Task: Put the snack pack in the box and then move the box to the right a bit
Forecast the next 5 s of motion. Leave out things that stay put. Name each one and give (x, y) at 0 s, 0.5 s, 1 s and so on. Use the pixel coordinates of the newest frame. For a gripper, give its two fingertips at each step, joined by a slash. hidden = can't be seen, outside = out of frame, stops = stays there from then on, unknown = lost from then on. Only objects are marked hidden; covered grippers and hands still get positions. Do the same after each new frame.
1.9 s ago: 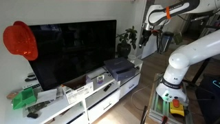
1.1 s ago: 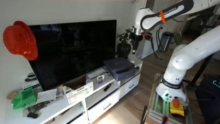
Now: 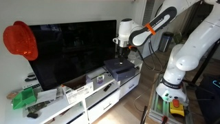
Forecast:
gripper: (120, 58)/(120, 64) (116, 60)/(117, 67) (107, 64)/(108, 70) (102, 70)/(103, 76) (98, 73)/(100, 79) (98, 73)/(100, 79) (100, 73)/(101, 78) (99, 75)/(100, 78) (99, 77)/(99, 77) (98, 78)/(98, 78) (99, 75)/(99, 75)

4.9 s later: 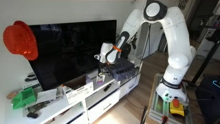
white and purple snack pack: (101, 79) (100, 75) (94, 74) (92, 76) (90, 78) (87, 80) (83, 80) (82, 82) (81, 83) stops
gripper: (99, 76)/(99, 76) (98, 71)/(98, 71) (94, 69)/(94, 69) (92, 72)/(92, 72) (90, 74)/(90, 75) (87, 76)/(87, 76) (83, 76)/(83, 77) (81, 76)/(83, 80) (82, 75)/(85, 82) (84, 77)/(87, 84) (84, 76)/(87, 83)

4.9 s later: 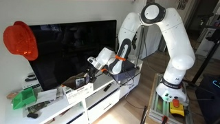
gripper: (84, 77)/(87, 84) (86, 71)/(85, 79) (88, 74)/(86, 81) (91, 75)/(87, 81) (90, 77)/(83, 82) (91, 78)/(84, 82) (90, 79)/(84, 83) (91, 79)/(85, 83) (91, 81)/(85, 85) (90, 79)/(87, 81) (92, 78)/(91, 79)

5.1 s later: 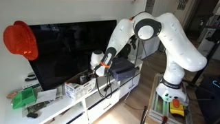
white and purple snack pack: (84, 80) (86, 79) (88, 76) (90, 76) (93, 75) (94, 75) stops
open white cardboard box: (80, 86) (82, 85) (85, 82) (87, 81) (89, 80) (91, 80) (92, 79) stops
gripper: (93, 78)/(91, 79) (95, 77)/(94, 78) (97, 73)/(96, 74) (99, 72)/(98, 73) (101, 73)/(100, 73) (103, 72)/(102, 73) (104, 71)/(101, 72) (102, 66)/(96, 68) (102, 63)/(95, 65) (103, 58)/(95, 61) (104, 55)/(96, 58)

